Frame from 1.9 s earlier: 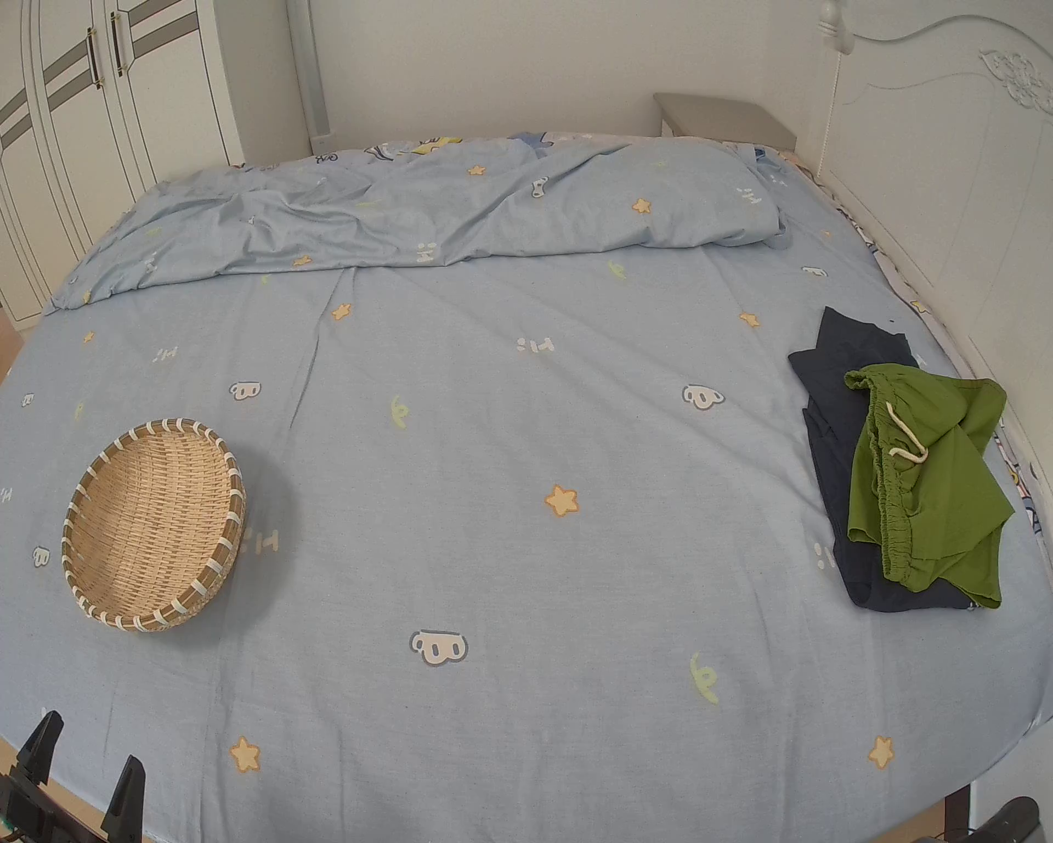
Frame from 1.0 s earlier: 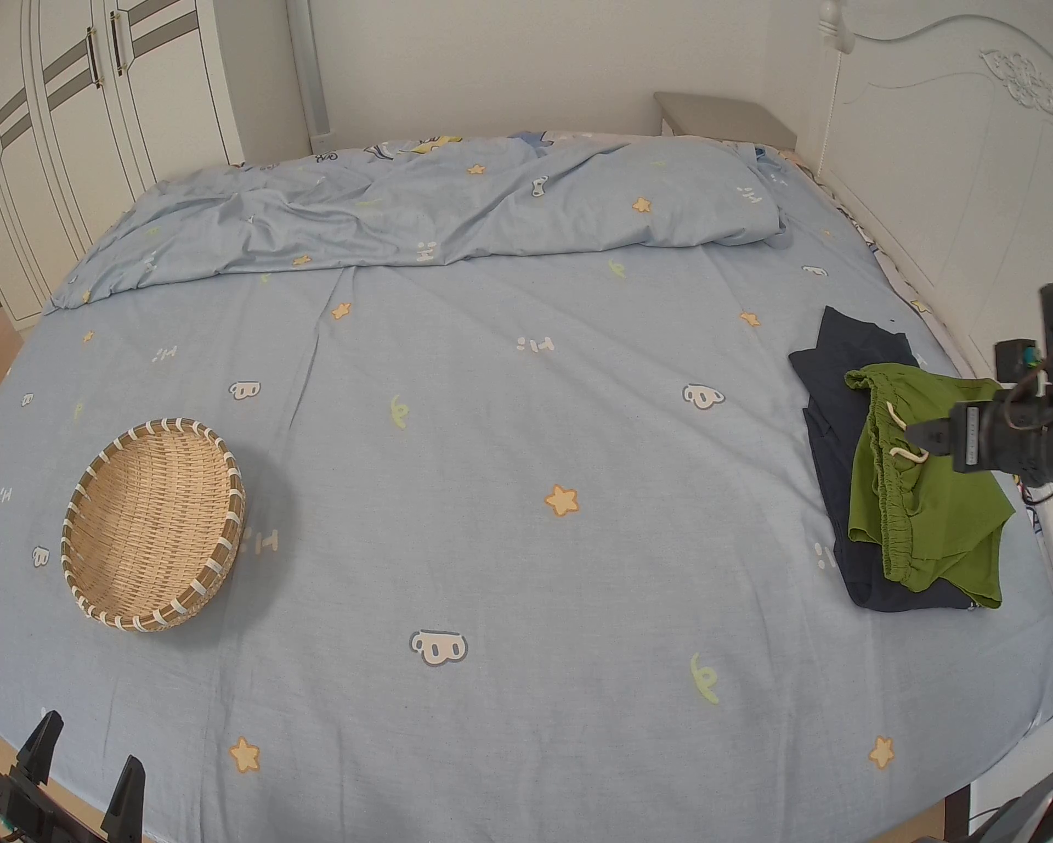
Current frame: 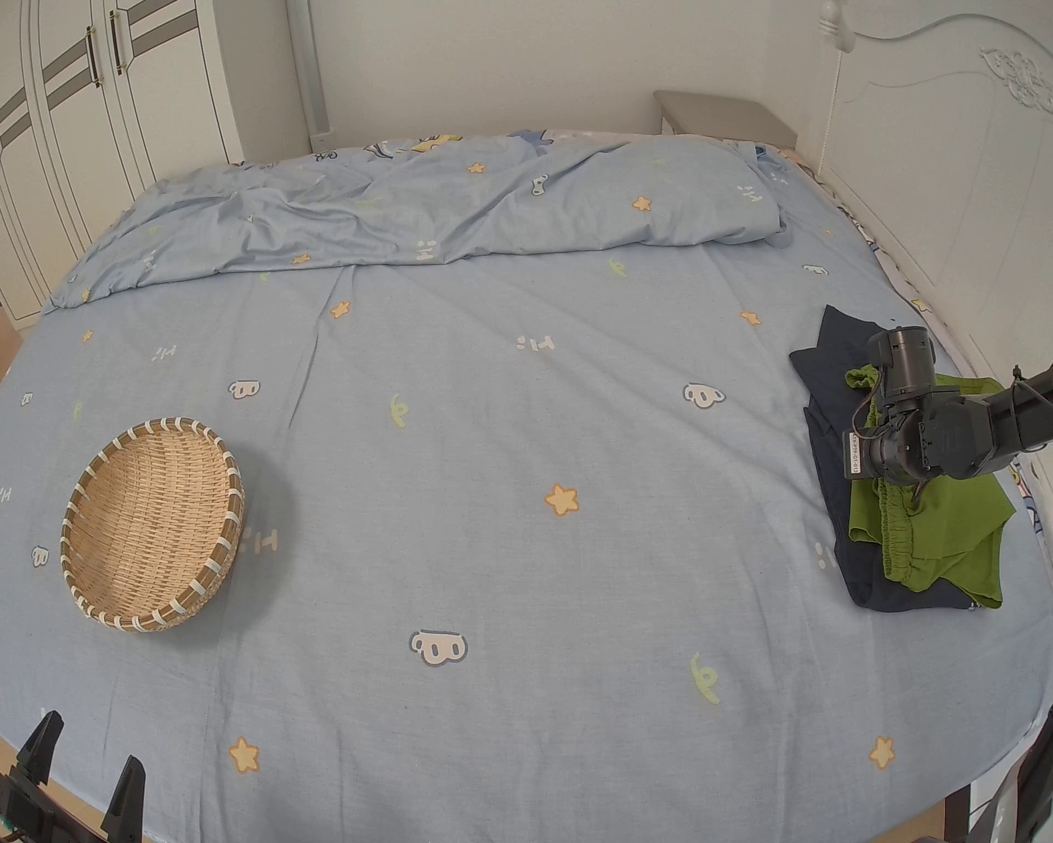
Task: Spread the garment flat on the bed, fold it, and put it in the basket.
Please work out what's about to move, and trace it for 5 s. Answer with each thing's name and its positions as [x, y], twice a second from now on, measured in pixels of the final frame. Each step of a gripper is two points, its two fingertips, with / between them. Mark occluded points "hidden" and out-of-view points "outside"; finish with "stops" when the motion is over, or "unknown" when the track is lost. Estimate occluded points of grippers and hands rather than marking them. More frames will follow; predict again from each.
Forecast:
green drawstring shorts: [928, 481] [927, 481] [910, 493] [826, 555] [709, 598] [613, 620] [596, 626] stops
robot's left gripper: [54, 708]/[129, 754] [54, 708]/[129, 754] [54, 708]/[129, 754] [54, 708]/[129, 754] [54, 708]/[129, 754] [54, 708]/[129, 754] [54, 708]/[130, 755] [52, 662]/[111, 723] [208, 662]/[256, 692] [300, 668]/[347, 695] [352, 723]/[395, 747]
robot's right gripper: [845, 456]/[891, 450] [871, 449]/[878, 448] [862, 429]/[871, 428] [735, 434]/[746, 436] [501, 457]/[515, 458] [375, 470]/[425, 471] [379, 544]/[498, 533] [577, 535]/[684, 535] [768, 544]/[830, 558] [808, 573]/[857, 584] [819, 593]/[864, 601]

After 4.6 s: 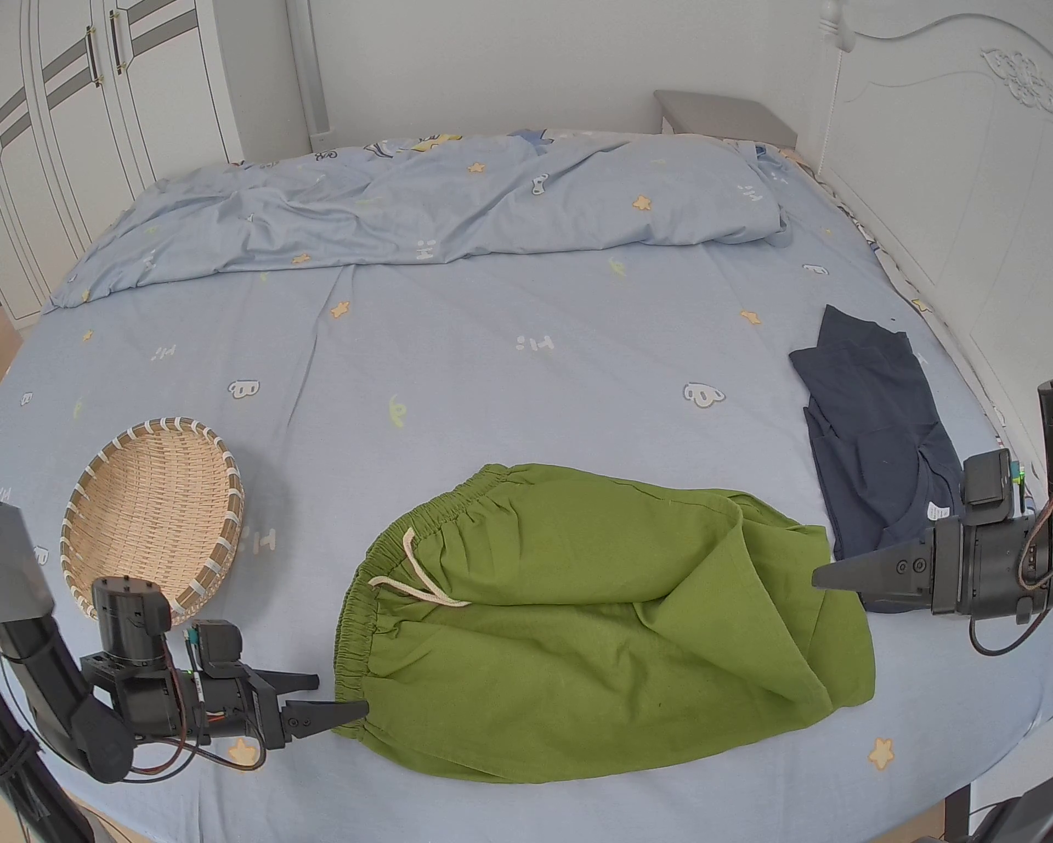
green drawstring shorts: [596, 626] [590, 627] [585, 629] [579, 631] [566, 639] [557, 642] [554, 643] [554, 644] [553, 645] [552, 652] [551, 664]
robot's left gripper: [313, 673]/[359, 700] [354, 725]/[396, 747] [358, 729]/[376, 736] [313, 719]/[315, 719] [291, 726]/[293, 726] [279, 718]/[281, 718] [280, 719]/[282, 720] [280, 721]/[282, 721] [282, 729]/[284, 729] [277, 725]/[279, 725] [273, 724]/[275, 724]
robot's right gripper: [812, 578]/[860, 588] [820, 594]/[865, 602] [820, 598]/[865, 605] [819, 637]/[866, 639] [824, 724]/[868, 721] [818, 739]/[853, 734] [811, 733]/[842, 734] [796, 737]/[824, 739] [785, 737]/[812, 737] [783, 737]/[806, 738] [797, 742]/[800, 742]

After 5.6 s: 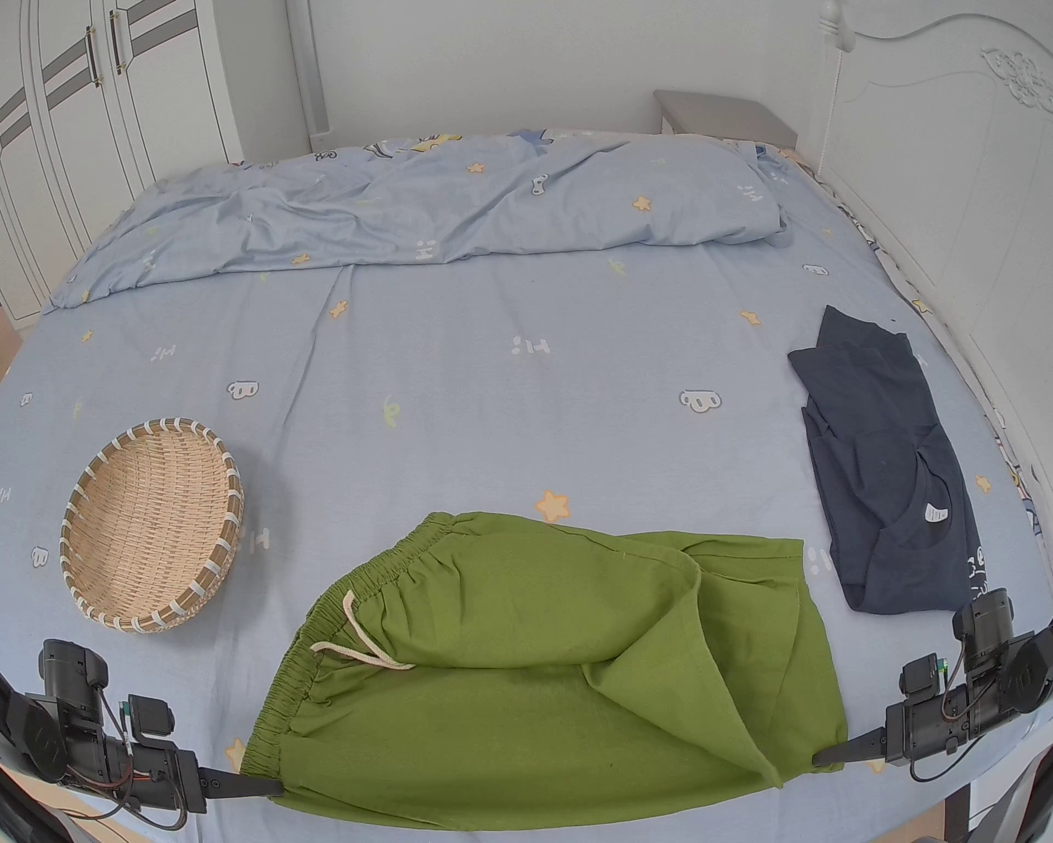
robot's left gripper: [271, 780]/[274, 780] [272, 796]/[279, 797] [258, 791]/[289, 793] [217, 683]/[244, 680] [275, 499]/[322, 468] [370, 500]/[430, 471] [407, 543]/[464, 520] [439, 542]/[444, 540] [386, 492]/[391, 489] stops
robot's right gripper: [812, 758]/[814, 758] [813, 768]/[816, 768] [807, 754]/[835, 752] [843, 704]/[870, 694] [854, 559]/[888, 549] [823, 567]/[863, 543] [818, 572]/[858, 548] [818, 571]/[858, 547] [802, 629]/[847, 599] [783, 710]/[830, 667] [751, 769]/[797, 712]

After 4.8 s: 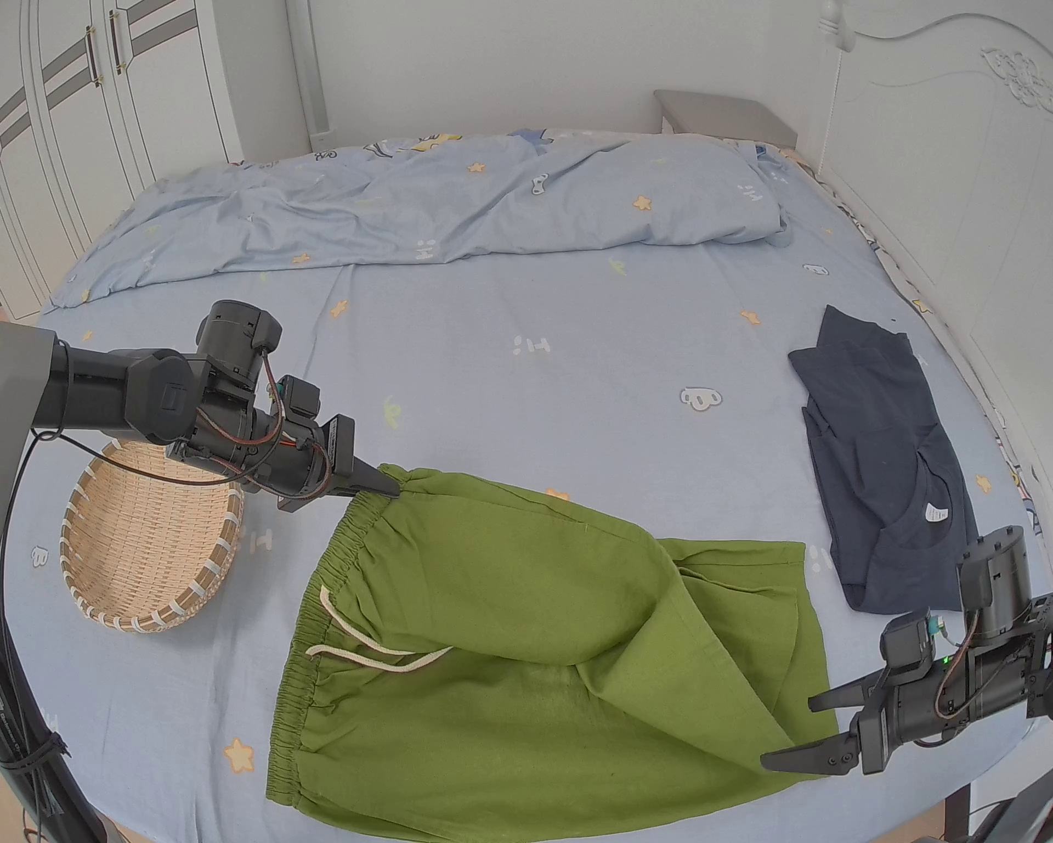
green drawstring shorts: [538, 665] [538, 665] [538, 664] [542, 651] [559, 608] [558, 586] [548, 585] [548, 591] [551, 580] [551, 586] [551, 593]
robot's left gripper: [385, 486]/[391, 483] [385, 485]/[391, 482] [381, 485]/[387, 482] [370, 478]/[376, 475] [336, 429]/[341, 426] [318, 407]/[323, 405] [309, 397]/[314, 394] [312, 406]/[317, 404] [317, 391]/[321, 388] [320, 392]/[324, 390] [305, 400]/[352, 373]
robot's right gripper: [760, 758]/[805, 702] [742, 761]/[774, 723] [752, 735]/[756, 731] [797, 556]/[801, 554] [816, 408]/[820, 408] [788, 347]/[792, 347] [755, 390]/[760, 390] [745, 403]/[750, 403] [749, 380]/[753, 380] [758, 379]/[762, 380] [729, 382]/[780, 387]

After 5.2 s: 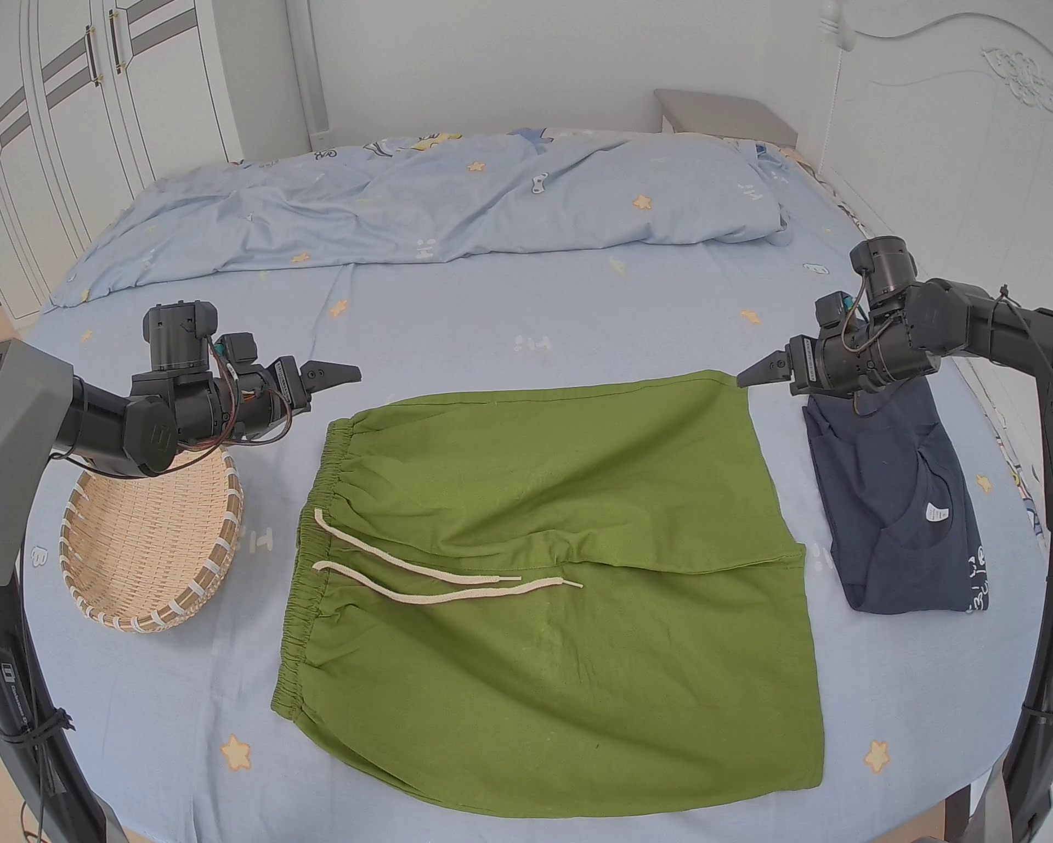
robot's left gripper: [303, 400]/[350, 370] [294, 418]/[340, 379] [286, 584]/[329, 549] [277, 774]/[315, 769] [277, 726]/[313, 718] [288, 703]/[320, 684] [298, 707]/[301, 705] [272, 743]/[275, 742] stops
robot's right gripper: [738, 382]/[789, 389] [795, 325]/[843, 337] [813, 489]/[856, 507] [830, 651]/[860, 652] [839, 661]/[865, 657] [842, 661]/[867, 655] [841, 667]/[867, 661] [820, 767]/[856, 745] [788, 797]/[829, 770] [768, 802]/[807, 780] [753, 796]/[789, 777]

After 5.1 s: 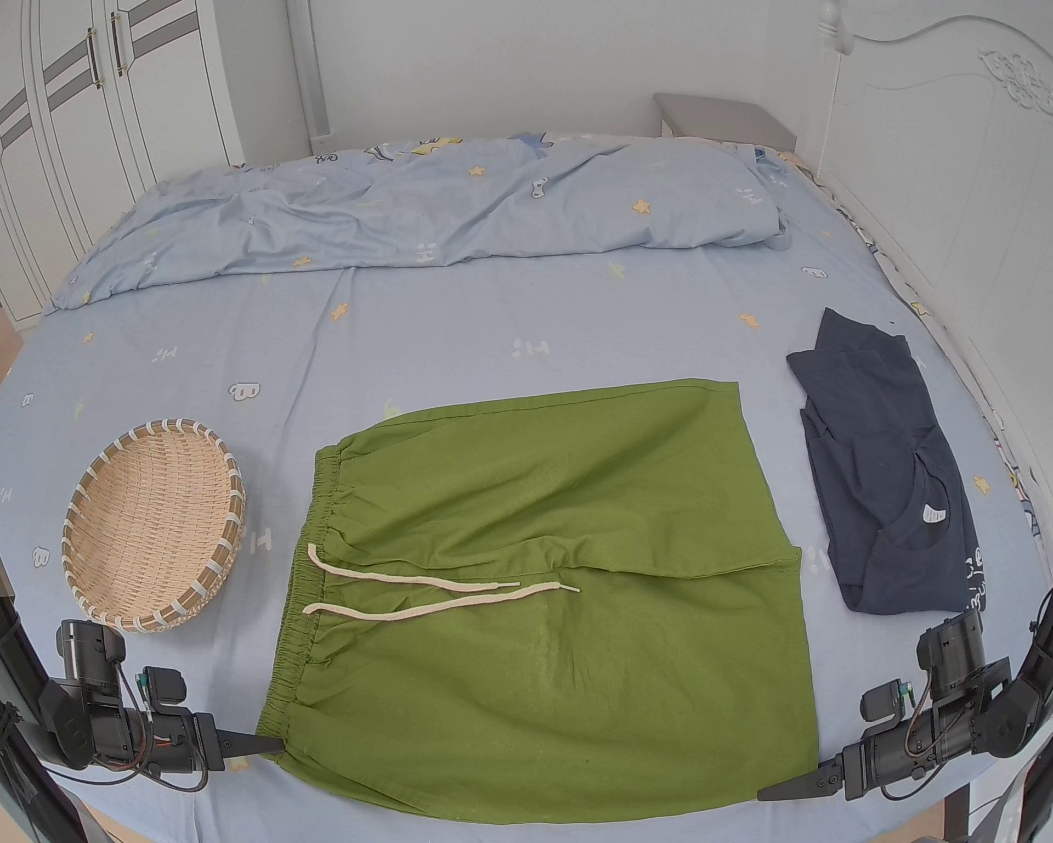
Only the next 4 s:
green drawstring shorts: [546, 609] [548, 614] [550, 620] [550, 624] [553, 601] [565, 528] [571, 511] [575, 507] [578, 503]
robot's left gripper: [272, 741]/[276, 740] [270, 740]/[274, 739] [268, 760]/[272, 759] [264, 764]/[268, 763] [252, 705]/[255, 701] [235, 535]/[237, 529] [261, 434]/[264, 426] [278, 417]/[281, 410] [288, 425]/[291, 418]
robot's right gripper: [753, 796]/[788, 779] [772, 793]/[775, 792] [797, 828]/[800, 827] [802, 821]/[806, 819] [840, 711]/[843, 711] [882, 487]/[884, 489] [837, 342]/[840, 347] [802, 335]/[806, 339] [830, 444]/[834, 448]

